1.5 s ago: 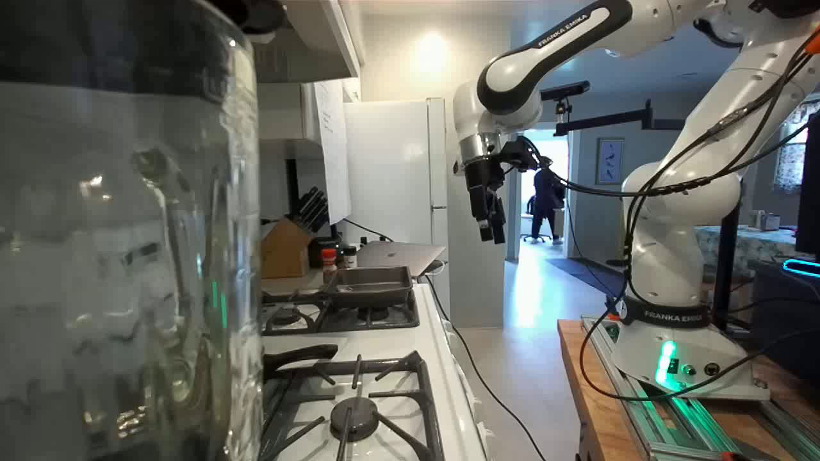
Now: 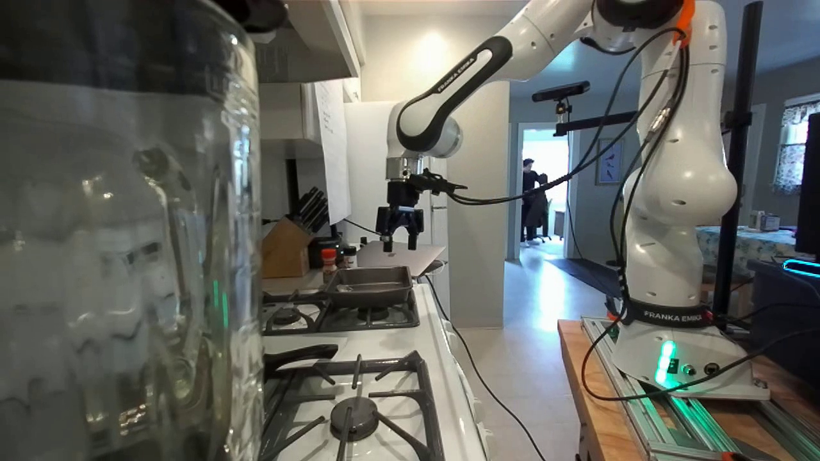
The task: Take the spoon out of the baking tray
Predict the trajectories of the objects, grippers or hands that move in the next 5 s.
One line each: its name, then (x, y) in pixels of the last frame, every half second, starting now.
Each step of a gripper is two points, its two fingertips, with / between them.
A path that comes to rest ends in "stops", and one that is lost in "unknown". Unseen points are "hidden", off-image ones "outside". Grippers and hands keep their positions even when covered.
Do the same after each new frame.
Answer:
metal spoon: (369, 284) (369, 284) (369, 284) (369, 284) (369, 284) (369, 284) (369, 280) (370, 272) (370, 264) (383, 242) (393, 236)
gripper: (411, 249)/(389, 252) (387, 264)/(363, 271) (383, 269)/(358, 276) (377, 280)/(354, 287) (375, 288)/(356, 294) (372, 291)/(359, 296) (369, 295)/(359, 298) (361, 296)/(359, 297) (362, 279)/(360, 280) (379, 239)/(378, 240) (396, 234)/(395, 234)

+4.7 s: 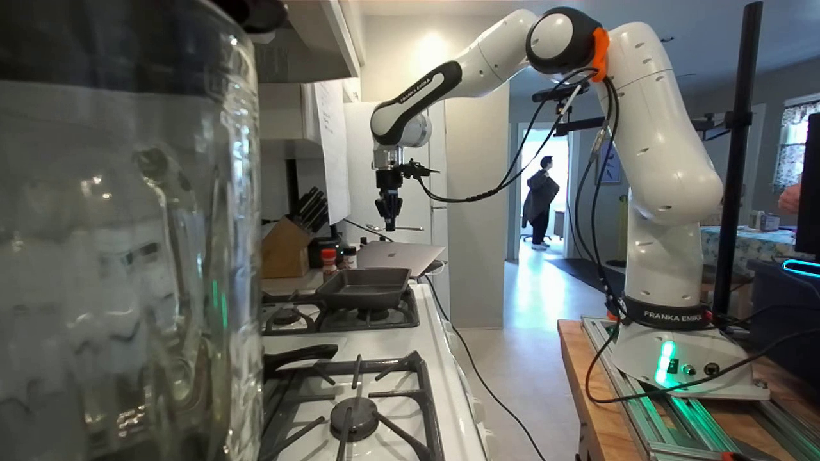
gripper: (391, 230)/(390, 230) (392, 246)/(392, 246) (384, 263)/(383, 264) (381, 271)/(380, 271) (381, 276)/(380, 277) (377, 279)/(377, 280) (372, 277)/(369, 279) (372, 262)/(362, 268) (376, 235)/(362, 240) (384, 220)/(367, 221) (389, 218)/(368, 219)

